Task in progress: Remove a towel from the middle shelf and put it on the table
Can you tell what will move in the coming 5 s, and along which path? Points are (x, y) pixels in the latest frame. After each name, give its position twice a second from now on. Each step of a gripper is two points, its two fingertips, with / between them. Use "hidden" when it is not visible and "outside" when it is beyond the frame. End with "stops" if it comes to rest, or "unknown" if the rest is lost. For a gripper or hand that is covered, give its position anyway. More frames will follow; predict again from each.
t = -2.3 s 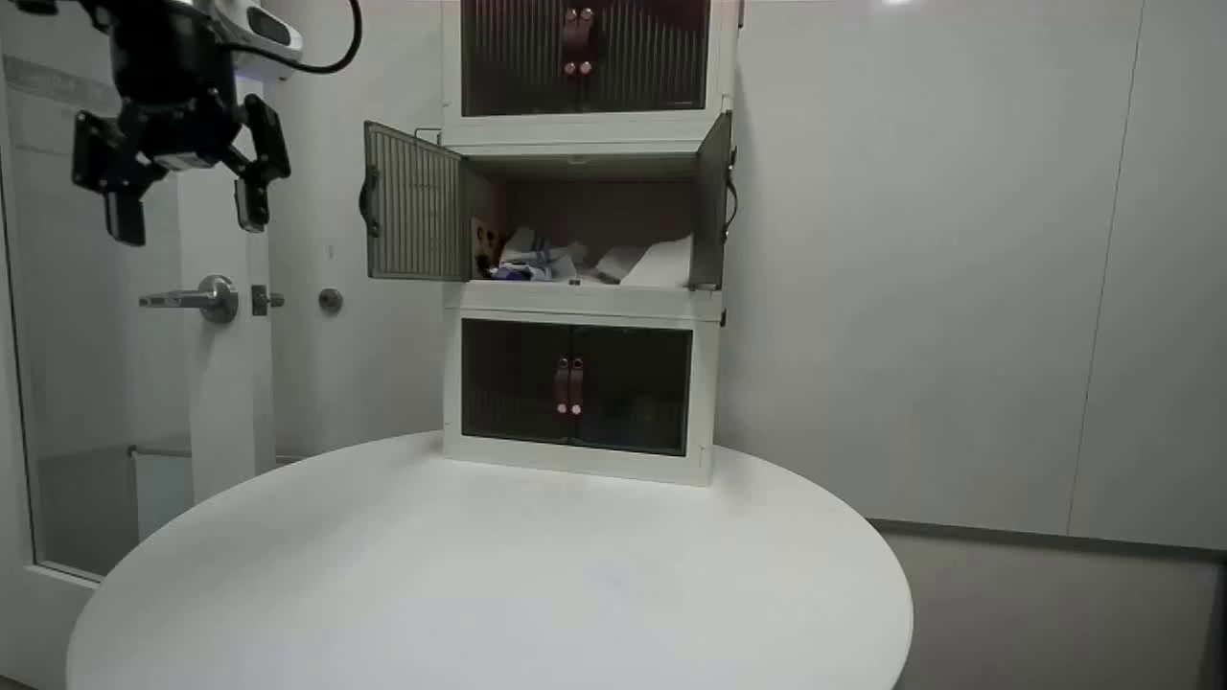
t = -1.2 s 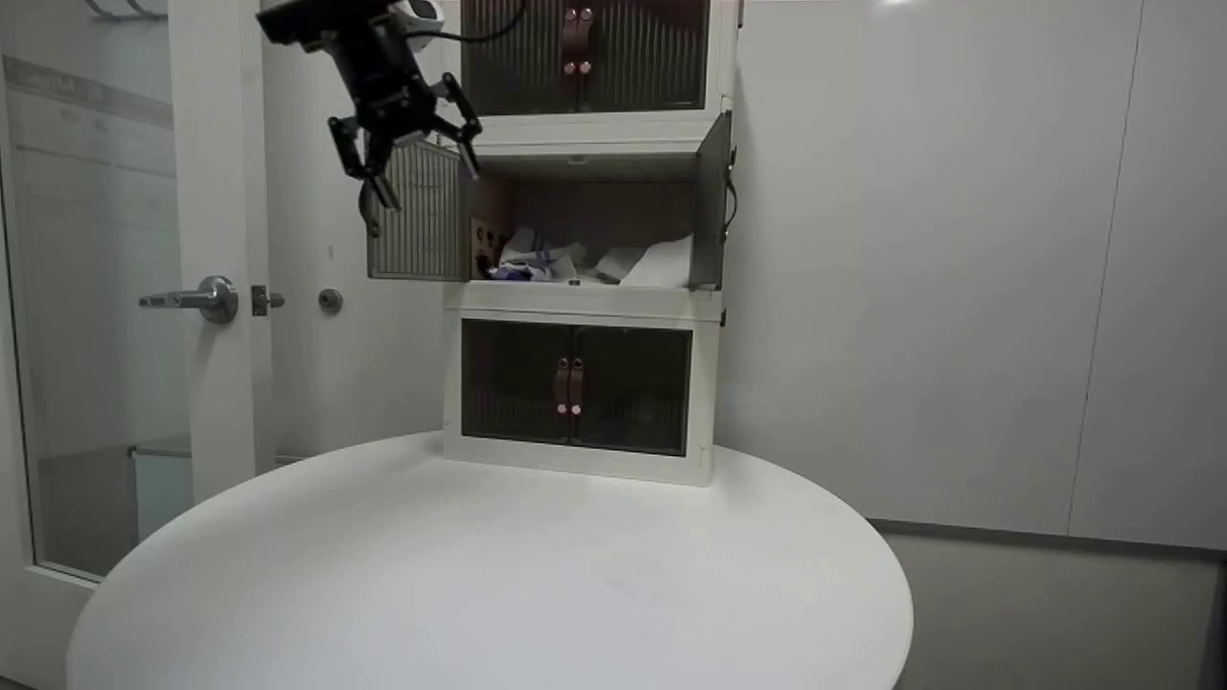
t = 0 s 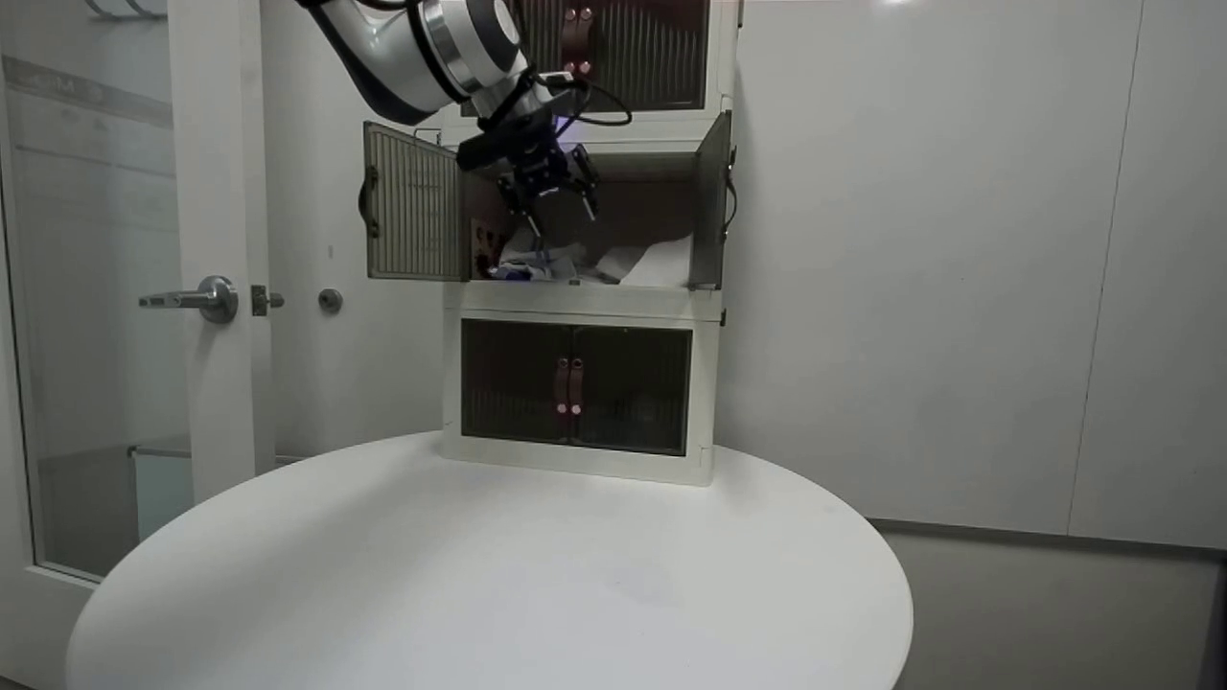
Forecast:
white towel with red stripes: (661, 264) (661, 264) (661, 264) (661, 264) (661, 264) (661, 264) (661, 264) (660, 264) (648, 259) (637, 253) (627, 255)
gripper: (595, 217)/(546, 233) (632, 238)/(586, 252) (634, 244)/(589, 257) (637, 249)/(591, 263) (655, 251)/(610, 267) (658, 271)/(614, 286) (659, 272)/(635, 280) (648, 279)/(646, 280) (645, 248)/(643, 249) (631, 229)/(628, 230) (611, 237)/(608, 238)

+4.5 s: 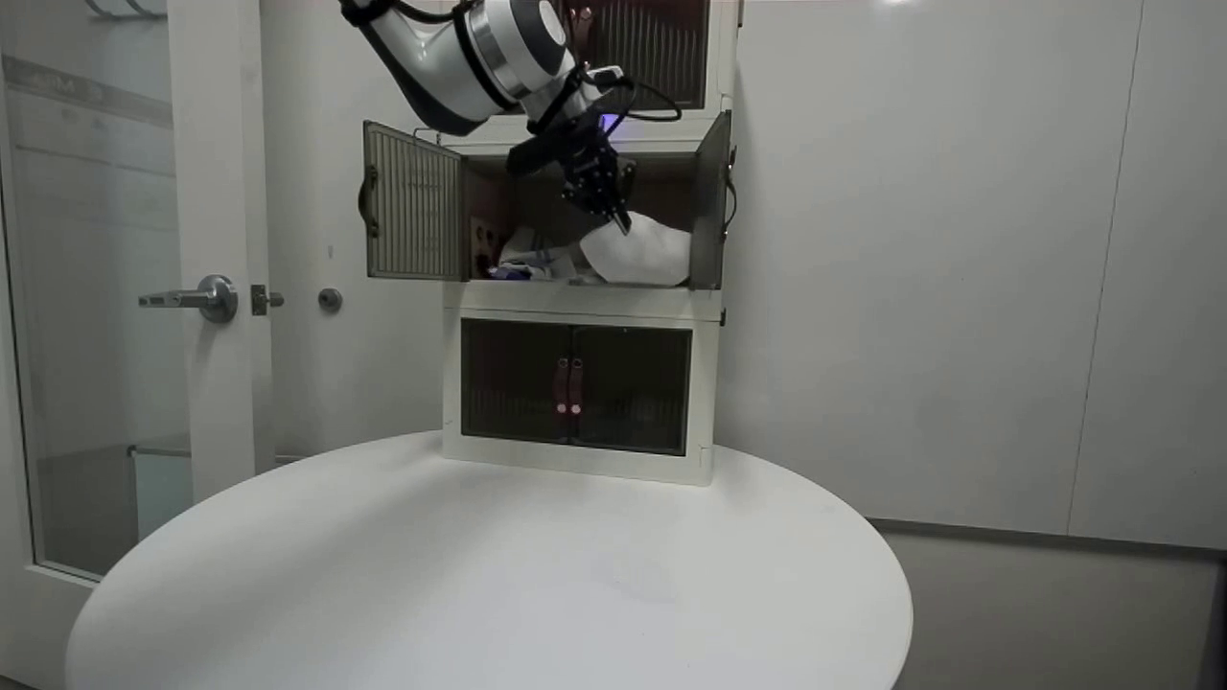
white towel with red stripes: (637, 253) (626, 255) (615, 257) (555, 252) (532, 361) (524, 469) (526, 527) (529, 560) (525, 569) stops
gripper: (628, 231)/(625, 232) (613, 234)/(610, 235) (625, 160)/(621, 162) (575, 141)/(571, 143) (540, 259)/(536, 260) (543, 377)/(539, 379) (573, 430)/(568, 432) (590, 406)/(543, 424) (572, 318)/(494, 323) (584, 194)/(502, 192) (596, 67)/(505, 69)

